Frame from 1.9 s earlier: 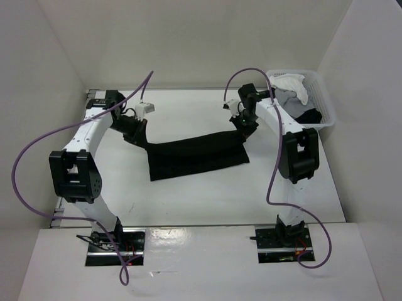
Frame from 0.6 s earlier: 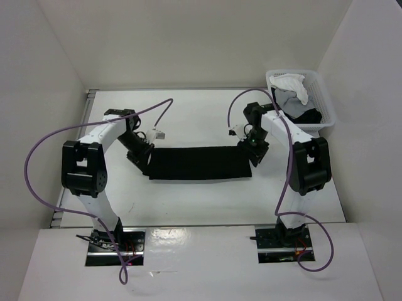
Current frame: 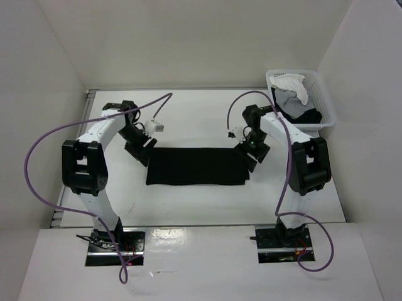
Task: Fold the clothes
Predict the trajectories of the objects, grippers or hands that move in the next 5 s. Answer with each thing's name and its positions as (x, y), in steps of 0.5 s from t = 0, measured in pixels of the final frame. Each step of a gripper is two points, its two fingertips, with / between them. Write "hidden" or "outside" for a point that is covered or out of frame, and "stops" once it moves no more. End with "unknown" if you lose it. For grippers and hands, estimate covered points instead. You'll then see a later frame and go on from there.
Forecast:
black garment: (197, 166) (197, 166) (197, 163) (196, 152) (196, 147) (195, 147) (195, 147) (195, 147) (195, 147) (195, 148) (193, 150)
robot's left gripper: (139, 160)/(147, 166) (160, 164)/(161, 164) (163, 168)/(165, 168) (163, 157)/(165, 157) (150, 135)/(158, 137) (150, 154)/(158, 155) (156, 151)/(159, 151) (155, 154)/(155, 154) (156, 154)/(156, 154) (156, 156)/(156, 156) (154, 161)/(154, 161)
robot's right gripper: (251, 172)/(259, 163) (237, 167)/(238, 167) (235, 168)/(236, 168) (233, 148)/(234, 148) (232, 136)/(236, 133) (244, 145)/(255, 142) (242, 148)/(252, 146) (240, 147)/(249, 145) (236, 142)/(244, 141) (230, 143)/(236, 144) (227, 149)/(227, 149)

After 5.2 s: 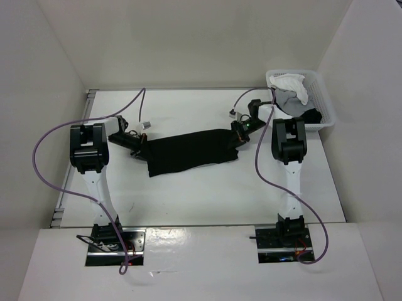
black garment: (192, 151) (208, 148) (213, 147) (213, 147) (214, 146) (208, 149) (204, 151) (203, 151) (202, 152) stops
robot's left gripper: (154, 161)/(154, 161) (164, 160)/(164, 160) (171, 148)/(171, 148) (174, 150)/(174, 150) (184, 152)/(184, 152) stops
robot's right gripper: (228, 149)/(228, 149) (248, 143)/(248, 143) (250, 139)/(250, 139) (247, 137)/(247, 137) (245, 129)/(245, 129) (226, 126)/(226, 126) (214, 134)/(214, 134) (212, 139)/(212, 139) (202, 144)/(202, 144) (199, 145)/(199, 145) (185, 158)/(191, 149)

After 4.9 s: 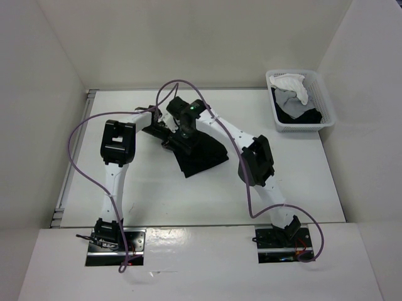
black garment: (199, 152) (199, 152) (199, 152) (198, 152) (191, 156) (184, 157) stops
robot's left gripper: (183, 152)/(183, 152) (179, 150)/(179, 150) (179, 135)/(179, 135) (193, 143)/(193, 143) (178, 159)/(178, 159) (167, 152)/(167, 152) (171, 162)/(171, 162) (165, 174)/(165, 174) (173, 155)/(173, 155) (175, 160)/(175, 160) (169, 165)/(169, 165)
robot's right gripper: (188, 154)/(193, 146) (188, 162)/(194, 152) (242, 129)/(242, 129) (253, 144)/(253, 144) (250, 143)/(250, 143) (247, 141)/(247, 141) stops

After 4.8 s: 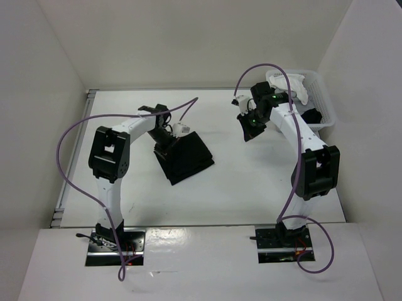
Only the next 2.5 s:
robot's left gripper: (171, 164)/(171, 164) (167, 171)/(167, 171) (153, 146)/(153, 146) (92, 160)/(113, 159) (84, 158)/(106, 155) (85, 158)/(107, 155)
robot's right gripper: (246, 140)/(246, 140) (246, 140)/(246, 140) (250, 138)/(250, 138) (281, 148)/(300, 149) (293, 151)/(313, 154) (292, 150)/(311, 153)

